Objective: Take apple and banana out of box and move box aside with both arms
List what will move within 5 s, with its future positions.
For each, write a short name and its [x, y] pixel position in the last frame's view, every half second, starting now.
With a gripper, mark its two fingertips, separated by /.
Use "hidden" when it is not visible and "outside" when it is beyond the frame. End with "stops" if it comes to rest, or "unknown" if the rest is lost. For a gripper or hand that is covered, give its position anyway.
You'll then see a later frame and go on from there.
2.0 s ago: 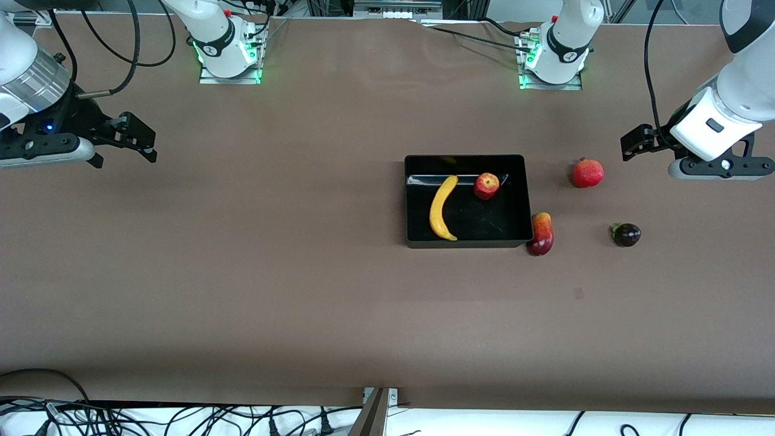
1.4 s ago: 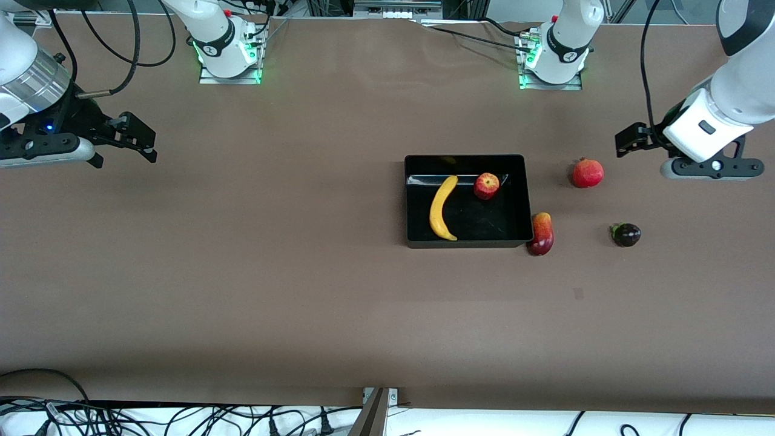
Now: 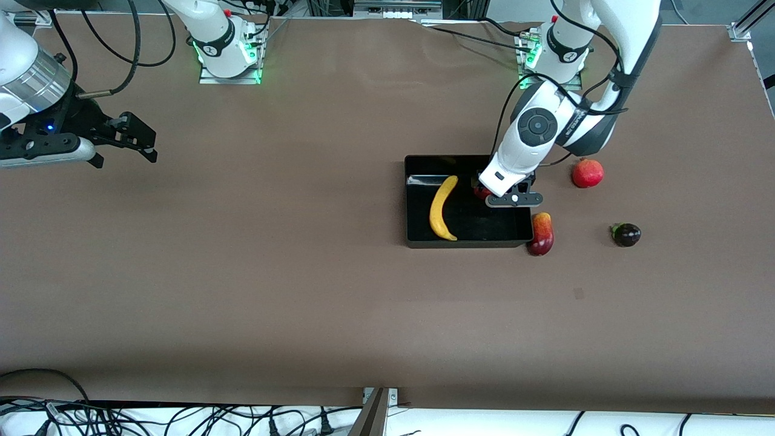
red apple: [487, 185] hidden hidden hidden hidden [552, 189] stops
yellow banana: [441, 208] [441, 208] [441, 208] [441, 208] [441, 208] [441, 208] [441, 208] [441, 208] [441, 208] [442, 210] [461, 214]
robot's left gripper: [480, 188]/[513, 187] [467, 185]/[498, 185] [472, 187]/[495, 187] [499, 186]/[526, 185] [549, 188]/[576, 191] [544, 187]/[567, 192] [548, 193]/[580, 199] [519, 189]/[555, 192] [434, 192]/[467, 193] [432, 197]/[462, 197] [440, 198]/[455, 198]

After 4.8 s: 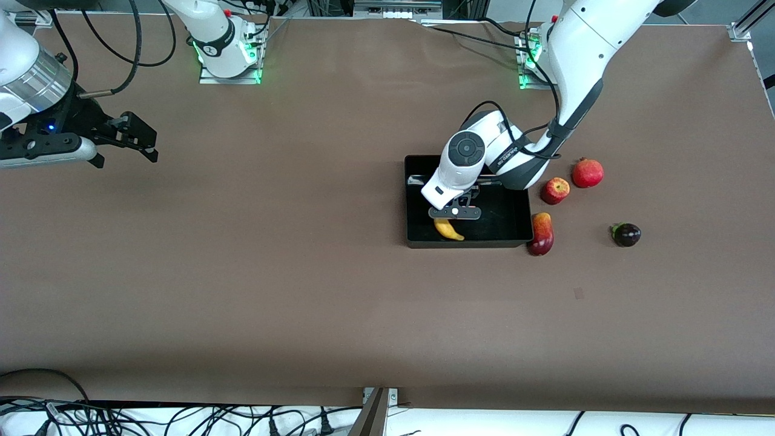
yellow banana: [443, 211] [481, 217] [518, 224] [557, 236] [585, 246] [573, 241] stops
black box: [467, 201] [468, 204] [468, 206] [469, 207] [469, 207] [469, 207] [469, 207] [469, 207] [469, 207] [446, 216] [351, 225]
robot's left gripper: [434, 197]/[461, 198] [442, 201]/[453, 201] [489, 212]/[502, 211] [562, 223]/[575, 226] [573, 231]/[584, 236] [572, 229]/[600, 241] [604, 195]/[643, 205] [631, 169]/[678, 174] [639, 165]/[686, 167] [640, 165]/[686, 163] [635, 164]/[682, 162]
robot's right gripper: [104, 161]/[154, 156] [106, 161]/[155, 156] [107, 161]/[157, 156] [127, 164]/[176, 157] [156, 157]/[202, 148] [244, 171]/[284, 162] [366, 190]/[401, 185] [392, 199]/[422, 197] [405, 206]/[410, 206] [385, 215]/[386, 215] [281, 231]/[282, 231]

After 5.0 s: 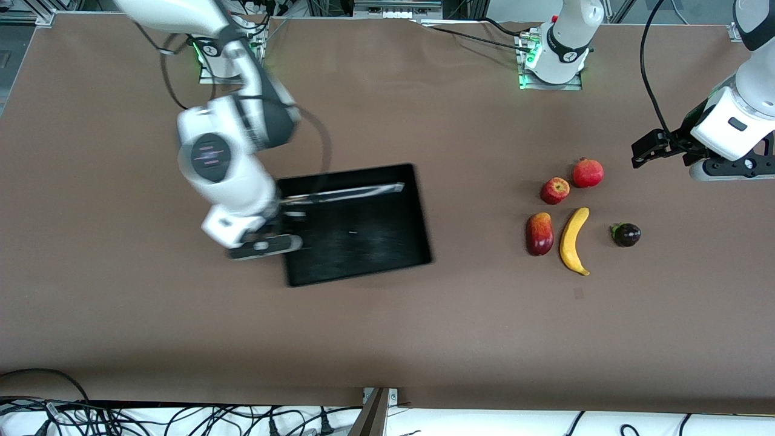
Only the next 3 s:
black box: [352, 225] [261, 224] [238, 222] stops
robot's right gripper: [282, 231]/[283, 231] [189, 233]/[191, 233] [176, 223]/[177, 222] [179, 221]/[180, 221] [173, 227]/[180, 227] [143, 234]/[174, 230] [93, 183]/[137, 173]

